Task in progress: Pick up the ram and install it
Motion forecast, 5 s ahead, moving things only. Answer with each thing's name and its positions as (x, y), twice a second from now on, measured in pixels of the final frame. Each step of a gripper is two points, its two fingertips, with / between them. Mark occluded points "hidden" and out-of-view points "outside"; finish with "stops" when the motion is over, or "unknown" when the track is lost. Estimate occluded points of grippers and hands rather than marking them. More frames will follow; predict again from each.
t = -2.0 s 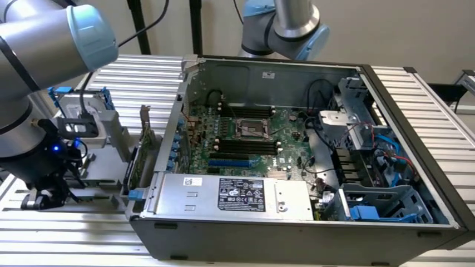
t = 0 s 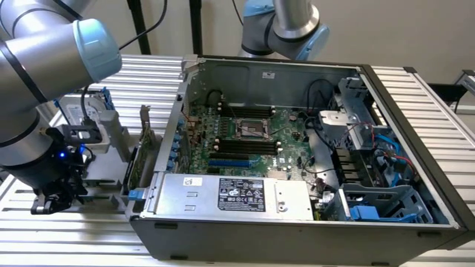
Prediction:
green RAM stick: (77, 197) (77, 197) (77, 197) (77, 197) (77, 197) (76, 197) (73, 195) (68, 190) (62, 184) (57, 177) (58, 168)
gripper: (82, 193)/(78, 205) (81, 195)/(78, 203) (81, 195)/(78, 202) (80, 198)/(79, 200) (80, 198)/(79, 200) (80, 198)/(79, 199) (78, 196)/(78, 198) (75, 191)/(74, 193) (70, 184)/(69, 186) (65, 177)/(64, 178) (64, 167)/(63, 169)

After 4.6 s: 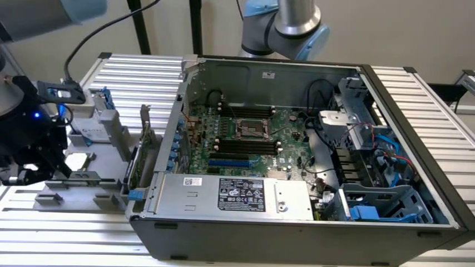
green RAM stick: (56, 176) (59, 167) (62, 157) (65, 148) (75, 140) (84, 134) (93, 128) (104, 125) (115, 121) (128, 119) (142, 118)
gripper: (65, 175)/(64, 177) (64, 165)/(63, 167) (66, 156)/(65, 158) (71, 147)/(70, 149) (79, 140)/(78, 142) (87, 133)/(87, 135) (97, 127)/(96, 129) (108, 122)/(107, 124) (120, 119)/(120, 121) (134, 118)/(134, 120) (149, 117)/(149, 119)

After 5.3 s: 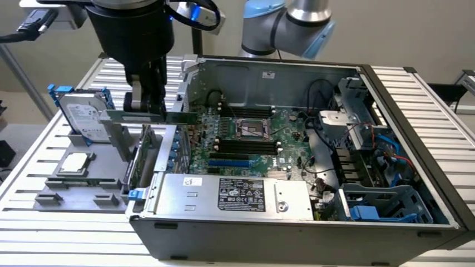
green RAM stick: (152, 117) (168, 116) (182, 116) (194, 114) (203, 110) (213, 106) (223, 102) (232, 99) (242, 97) (249, 97) (251, 96)
gripper: (158, 116)/(158, 118) (174, 116)/(173, 118) (188, 116)/(188, 118) (203, 115)/(203, 117) (215, 112)/(215, 114) (221, 107)/(221, 108) (227, 101)/(227, 103) (236, 98)/(236, 99) (247, 96)/(247, 98) (254, 95)/(254, 97) (256, 95)/(257, 97)

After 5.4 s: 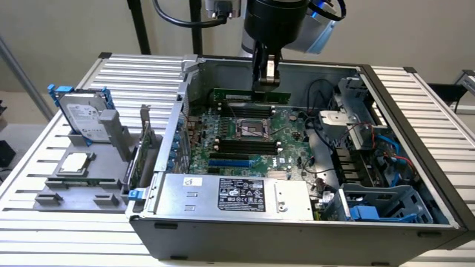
green RAM stick: (252, 96) (251, 97) (251, 98) (251, 99) (250, 99) (249, 99) (249, 100) (249, 100) (249, 102) (248, 105) (249, 109)
gripper: (257, 95)/(257, 97) (257, 95)/(257, 97) (257, 95)/(257, 97) (256, 98)/(256, 99) (254, 99)/(255, 100) (253, 99)/(253, 100) (253, 99)/(253, 100) (253, 99)/(253, 101) (253, 101)/(253, 102) (252, 104)/(252, 106) (252, 108)/(252, 109)

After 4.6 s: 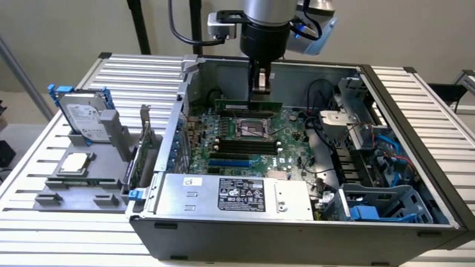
green RAM stick: (248, 106) (249, 109) (249, 113) (249, 116) (249, 121) (249, 125) (249, 129) (249, 133) (249, 137) (249, 139) (248, 142)
gripper: (252, 105)/(252, 106) (252, 109)/(252, 110) (253, 112)/(253, 113) (253, 115)/(253, 117) (253, 119)/(253, 120) (252, 124)/(253, 125) (252, 128)/(252, 130) (252, 132)/(252, 134) (253, 135)/(253, 137) (252, 138)/(252, 140) (252, 141)/(252, 143)

